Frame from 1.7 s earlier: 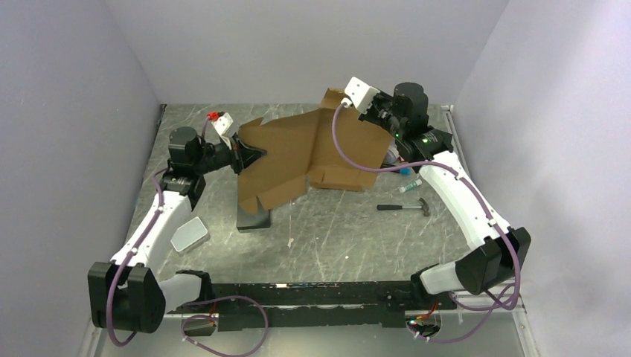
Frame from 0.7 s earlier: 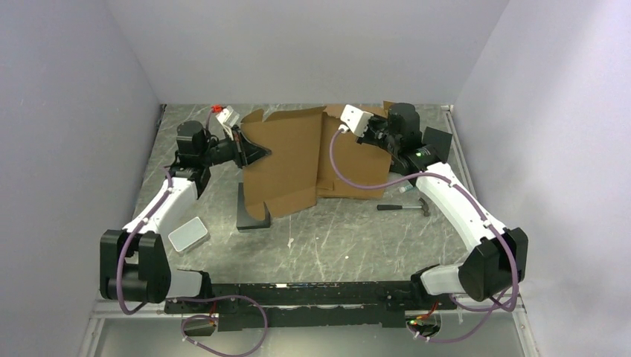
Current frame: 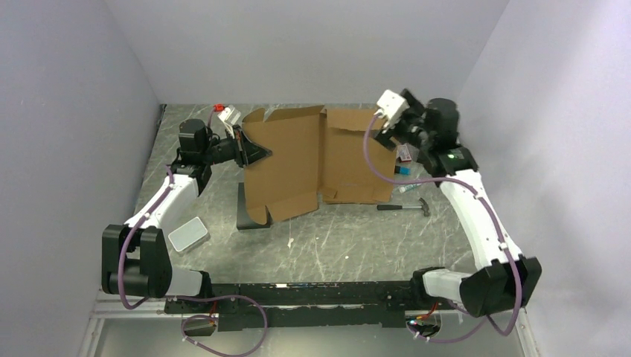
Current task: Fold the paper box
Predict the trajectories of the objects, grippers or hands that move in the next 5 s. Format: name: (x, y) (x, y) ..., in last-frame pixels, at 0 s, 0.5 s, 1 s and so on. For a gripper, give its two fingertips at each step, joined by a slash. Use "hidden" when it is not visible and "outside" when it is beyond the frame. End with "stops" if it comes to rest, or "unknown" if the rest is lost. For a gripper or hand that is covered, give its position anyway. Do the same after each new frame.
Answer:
robot's right gripper: (377, 129)/(395, 104) (405, 134)/(429, 121) (395, 123)/(409, 114) (394, 119)/(404, 112) (373, 131)/(387, 120) (383, 116)/(399, 101) (372, 137)/(372, 137) (366, 88)/(366, 88) (392, 106)/(405, 98) (402, 117)/(411, 116) (398, 129)/(410, 125)

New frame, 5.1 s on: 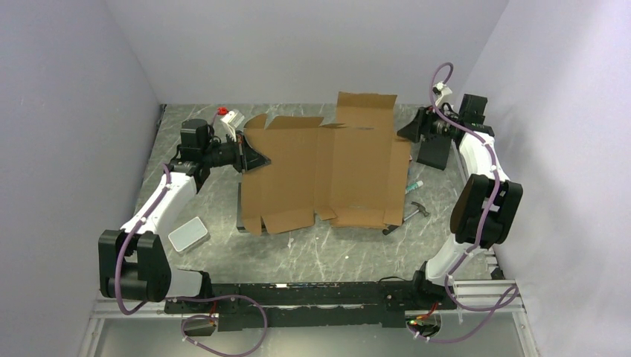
robot's right gripper: (399, 132)/(409, 129) (395, 139)/(408, 133) (367, 125)/(376, 110) (348, 129)/(349, 128) (358, 117)/(359, 116) (340, 142)/(340, 142) (345, 153)/(348, 146) (413, 128)/(416, 126) (434, 129)/(435, 129) (408, 146)/(408, 146) (421, 144)/(421, 144)

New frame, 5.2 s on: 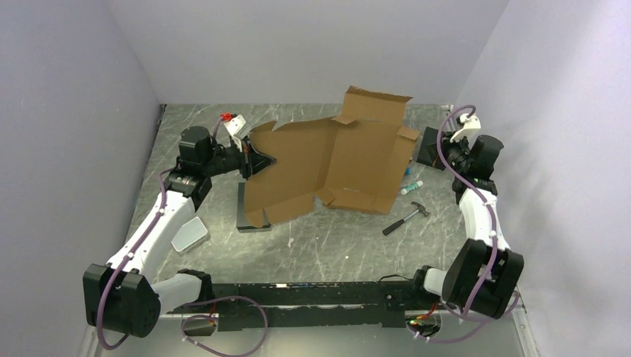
brown cardboard box: (329, 161) (326, 160) (322, 160) (323, 162) (328, 166) (329, 171) (331, 173) (332, 174) stops
robot's right gripper: (427, 146)/(428, 146) (400, 150)/(401, 150) (388, 154)/(389, 154) (391, 144)/(395, 142) (389, 135)/(396, 133) (389, 122)/(395, 121) (387, 118)/(394, 115) (386, 122)/(393, 117) (387, 108)/(395, 104) (375, 121)/(384, 114) (370, 130)/(385, 117)

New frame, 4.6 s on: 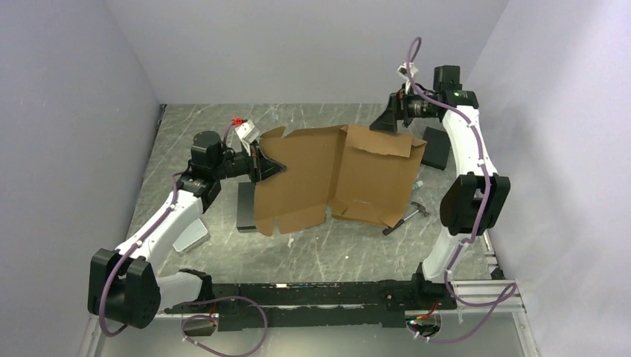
brown cardboard box: (337, 177) (336, 173) (332, 166) (329, 160) (326, 156) (326, 156) (326, 156) (325, 158) (323, 161) (322, 166) (322, 172)
robot's left gripper: (286, 167)/(286, 167) (285, 161)/(285, 161) (275, 150)/(275, 150) (274, 155)/(274, 155) (276, 156)/(276, 156) (278, 157)/(278, 157) (279, 159)/(279, 159) (280, 161)/(280, 161) (281, 162)/(281, 162) (282, 165)/(282, 165) (279, 167)/(279, 167)
robot's right gripper: (370, 127)/(380, 118) (371, 126)/(387, 113) (353, 127)/(367, 113) (348, 123)/(364, 106) (368, 121)/(388, 103) (404, 150)/(416, 147) (405, 148)/(416, 146) (408, 153)/(414, 151) (391, 156)/(397, 153) (379, 157)/(385, 154) (395, 160)/(407, 155)

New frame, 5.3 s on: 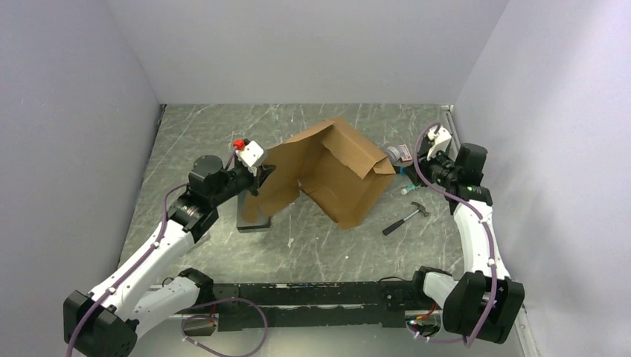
brown cardboard box: (321, 173) (320, 170) (320, 165) (322, 160) (324, 156) stops
robot's left gripper: (275, 166)/(275, 166) (271, 166)/(271, 166) (272, 166)/(272, 166) (276, 162)/(276, 162) (286, 160)/(286, 160) stops
robot's right gripper: (403, 168)/(411, 165) (385, 192)/(398, 180) (378, 178)/(387, 173) (385, 153)/(386, 153) (385, 141)/(385, 141) (375, 145)/(376, 144) (377, 146)/(380, 145) (373, 151)/(385, 146) (369, 158)/(389, 146) (366, 151)/(387, 144) (368, 137)/(387, 135)

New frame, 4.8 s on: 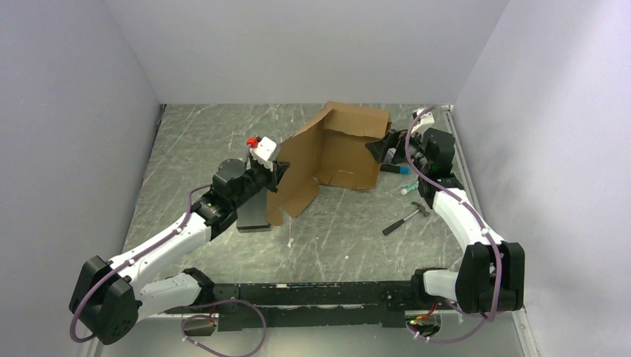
brown cardboard box: (327, 158) (326, 158) (326, 158) (327, 157) (327, 156) (328, 154) (329, 153) (329, 152) (325, 154) (317, 156) (308, 157)
robot's left gripper: (289, 163)/(289, 163) (290, 164)/(290, 164) (293, 164)/(293, 164) (296, 165)/(296, 165) (297, 164)/(297, 164) (298, 163)/(298, 163) (300, 163)/(300, 163) (301, 163)/(301, 163) (286, 162)/(305, 176) (265, 103)/(293, 129) (322, 93)/(332, 121)
robot's right gripper: (367, 143)/(388, 139) (372, 134)/(387, 134) (374, 129)/(385, 130) (376, 123)/(381, 123) (375, 121)/(382, 120) (375, 119)/(384, 118) (378, 113)/(382, 112) (381, 111)/(381, 111) (378, 111)/(379, 111) (375, 114)/(375, 114) (374, 114)/(374, 114)

